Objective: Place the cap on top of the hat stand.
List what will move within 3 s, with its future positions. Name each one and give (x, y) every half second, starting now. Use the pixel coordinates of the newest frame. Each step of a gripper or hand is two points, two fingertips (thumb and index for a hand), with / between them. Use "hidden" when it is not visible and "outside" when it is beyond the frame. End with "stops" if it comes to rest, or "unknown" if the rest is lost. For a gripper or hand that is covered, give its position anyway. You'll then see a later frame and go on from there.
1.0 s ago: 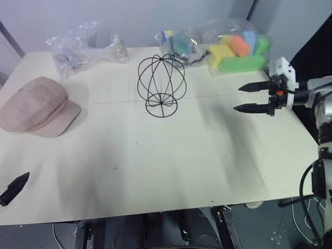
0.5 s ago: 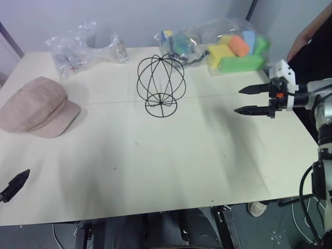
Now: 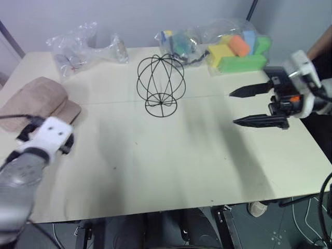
beige cap: (40, 107) (40, 107) (43, 104) (70, 81) (152, 37) (168, 87) (168, 87)
left gripper: (40, 117)/(71, 126) (58, 114)/(76, 123) (60, 110)/(67, 118) (78, 88)/(83, 95) (141, 54)/(143, 63) (162, 106)/(160, 120) (140, 108)/(149, 130)
right gripper: (229, 95)/(232, 121) (222, 90)/(229, 126) (222, 90)/(225, 124) (234, 83)/(233, 114) (251, 82)/(243, 108) (246, 91)/(235, 115) (232, 106)/(221, 132)
human hand: outside (300, 76)/(295, 78) (296, 77)/(291, 79) outside outside outside (295, 81)/(293, 86)

